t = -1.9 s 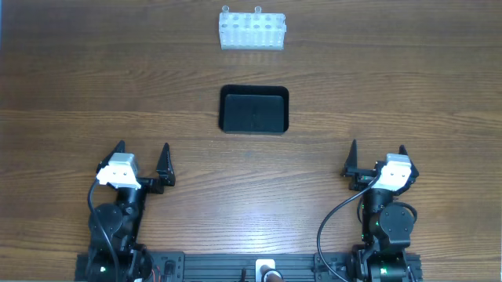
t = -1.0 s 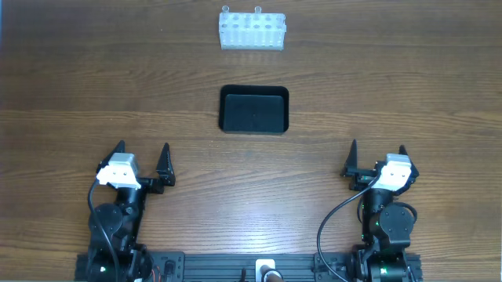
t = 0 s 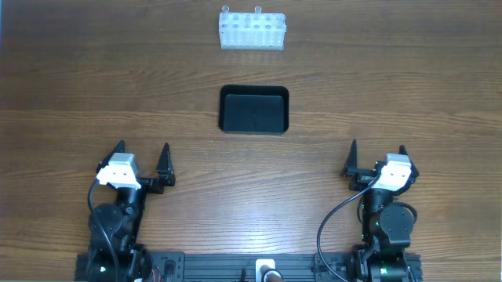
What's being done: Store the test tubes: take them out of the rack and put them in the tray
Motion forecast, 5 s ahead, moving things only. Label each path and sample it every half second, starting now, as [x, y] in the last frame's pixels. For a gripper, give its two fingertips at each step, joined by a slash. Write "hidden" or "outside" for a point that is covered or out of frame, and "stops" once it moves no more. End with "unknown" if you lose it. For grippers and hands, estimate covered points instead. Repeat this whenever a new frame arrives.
robot's left gripper: [125, 141]/[165, 143] [125, 141]/[165, 143] [125, 141]/[165, 143] [125, 141]/[165, 143] [118, 133]/[160, 135] [126, 46]/[171, 49] outside/[225, 2] [204, 3]/[239, 8] [213, 6]/[236, 9] [223, 7]/[232, 9] [225, 6]/[229, 7]

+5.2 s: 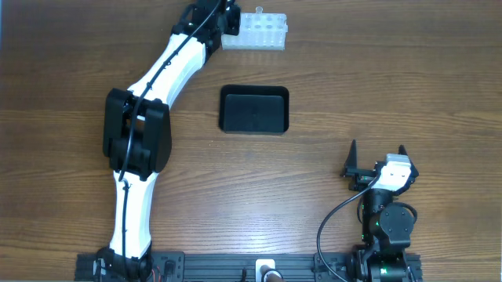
clear test tube: hidden hidden [227, 54] [231, 81] [233, 106] [236, 111] [244, 112] [248, 114] stops
robot's left gripper: [226, 6]/[229, 7] outside [213, 12]/[218, 12] [234, 73]/[239, 73] [231, 87]/[236, 87] [222, 90]/[236, 89] [232, 31]/[252, 31] [238, 20]/[258, 22] [239, 14]/[255, 15] [245, 18]/[253, 19] [248, 17]/[252, 18]

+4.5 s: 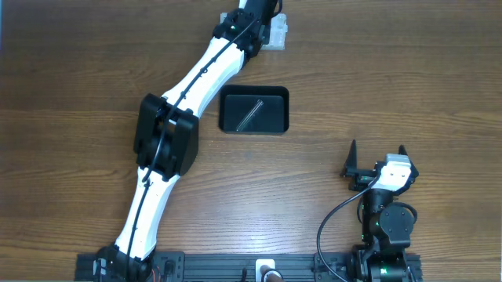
clear test tube: hidden hidden hidden hidden [231, 98] [231, 106] [231, 113] stops
robot's left gripper: [245, 18]/[253, 19] [248, 17]/[252, 18] outside [226, 40]/[231, 40] [230, 80]/[234, 80] [229, 90]/[235, 90] [214, 56]/[246, 57] [109, 69]/[158, 70] [118, 126]/[162, 130] [126, 140]/[168, 145] [126, 140]/[168, 145]

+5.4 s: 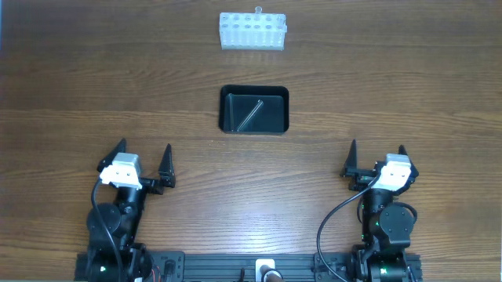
robot's right gripper: [356, 141]/[399, 146] [356, 141]/[399, 146] [362, 107]/[411, 109] [287, 50]/[328, 41] [239, 25]/[277, 23] [234, 13]/[270, 12] [240, 14]/[269, 13] [247, 13]/[262, 12] [251, 12]/[263, 12] [256, 12]/[262, 12] [258, 12]/[260, 12]

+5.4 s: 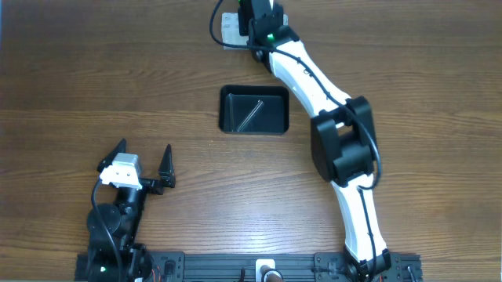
clear test tube: [249, 115] [249, 115] [249, 115] [253, 117] [259, 128] stops
robot's right gripper: [258, 4]/[261, 4] outside [256, 56]/[258, 56] [246, 84]/[248, 84] [235, 93]/[247, 93] [243, 55]/[265, 55] [275, 4]/[304, 3] [276, 14]/[298, 13] [277, 15]/[295, 14] [283, 19]/[287, 19] [284, 18]/[286, 18]

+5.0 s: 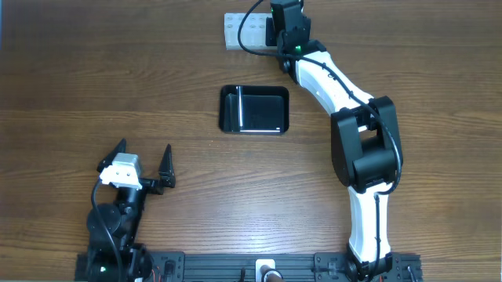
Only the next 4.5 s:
clear test tube: hidden hidden [259, 97] [254, 106] [247, 109] [243, 111] stops
robot's right gripper: [284, 18]/[286, 18] outside [261, 56]/[264, 56] [250, 92]/[254, 92] [247, 86]/[266, 85] [342, 53]/[386, 58] [363, 130]/[410, 135] [357, 139]/[402, 145] stops

